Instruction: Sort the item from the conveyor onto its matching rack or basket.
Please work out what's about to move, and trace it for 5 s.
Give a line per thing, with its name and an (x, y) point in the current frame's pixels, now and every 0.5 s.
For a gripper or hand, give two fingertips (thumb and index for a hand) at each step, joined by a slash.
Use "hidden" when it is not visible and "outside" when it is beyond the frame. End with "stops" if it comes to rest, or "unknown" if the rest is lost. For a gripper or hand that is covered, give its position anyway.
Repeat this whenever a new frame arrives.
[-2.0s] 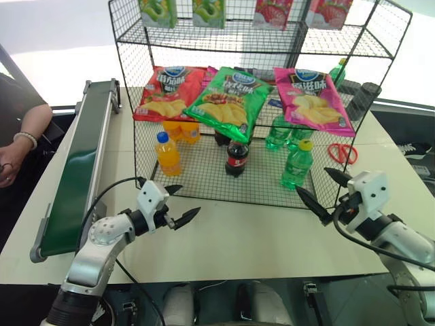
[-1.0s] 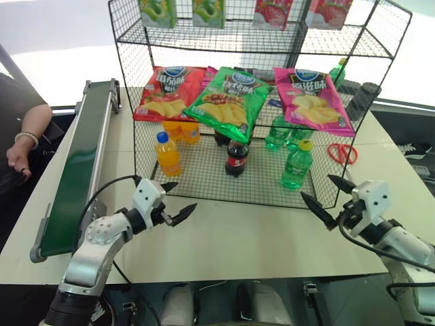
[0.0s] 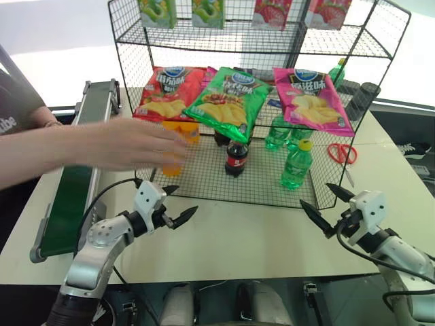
green soda bottle with yellow cap: (296, 166) (296, 166) (295, 172) (199, 127) (77, 69) (68, 63) (83, 75) (82, 84) (78, 93) (74, 103) (70, 113)
left gripper: (179, 186)/(198, 206) (185, 187)/(204, 208) (189, 184)/(207, 205) (193, 187)/(211, 207) (176, 186)/(196, 206) (118, 182)/(147, 190) (61, 180)/(96, 175) (49, 181)/(86, 175) (43, 185)/(80, 177) stops
right gripper: (299, 199)/(326, 183) (298, 197)/(324, 181) (297, 196)/(324, 179) (296, 193)/(324, 177) (283, 187)/(308, 170) (256, 194)/(276, 173) (224, 212)/(241, 186) (217, 215)/(235, 188) (215, 212)/(232, 185) stops
human hand on the left: outside outside outside (39, 165)/(49, 163) (32, 162)/(46, 162) (30, 161)/(44, 164) (30, 159)/(42, 167) (20, 164)/(34, 175) (3, 164)/(19, 184) (2, 164)/(13, 184) (3, 166)/(13, 184)
human hand on the right: (170, 136)/(188, 141) (281, 144)/(301, 148) (304, 153)/(317, 153) (182, 92)/(199, 86) (57, 49)/(71, 41) (29, 65)/(40, 54) (6, 97)/(15, 79) outside outside outside outside

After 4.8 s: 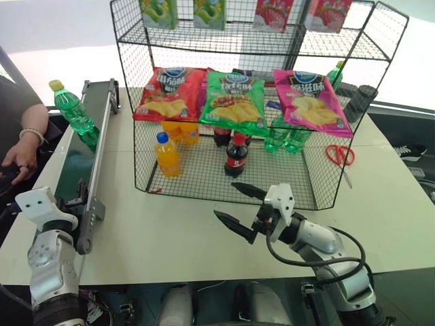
green soda bottle with yellow cap: (72, 109) (68, 120) (64, 132) (59, 145) (53, 158) (45, 171) (45, 163) (143, 170) (230, 185) (246, 180) (271, 172)
left gripper: (45, 186)/(82, 178) (47, 187)/(84, 179) (46, 187)/(83, 179) (44, 187)/(81, 179) (43, 186)/(78, 178) (43, 184)/(73, 176) (47, 171)/(77, 163) (141, 175)/(163, 185) (224, 185)/(239, 211) (223, 180)/(236, 208) (217, 176)/(232, 203)
right gripper: (213, 211)/(231, 183) (214, 211)/(232, 184) (213, 212)/(230, 185) (210, 213)/(226, 183) (208, 214)/(224, 182) (207, 214)/(223, 182) (210, 213)/(226, 181) (212, 208)/(227, 176) (215, 202)/(232, 172) (230, 189)/(252, 169) (255, 173)/(281, 164)

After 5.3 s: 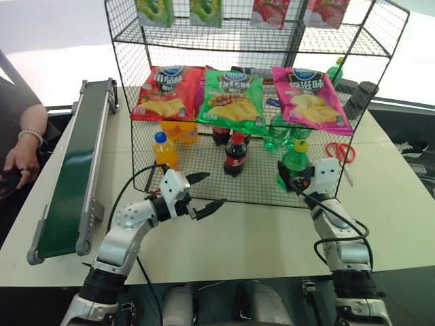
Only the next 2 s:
left gripper: (210, 174)/(227, 199) (215, 176)/(230, 202) (201, 177)/(216, 202) (181, 176)/(197, 198) (169, 179)/(186, 200)
right gripper: (279, 161)/(307, 158) (285, 153)/(311, 152) (287, 173)/(318, 165) (292, 198)/(321, 182) (302, 209)/(331, 188)

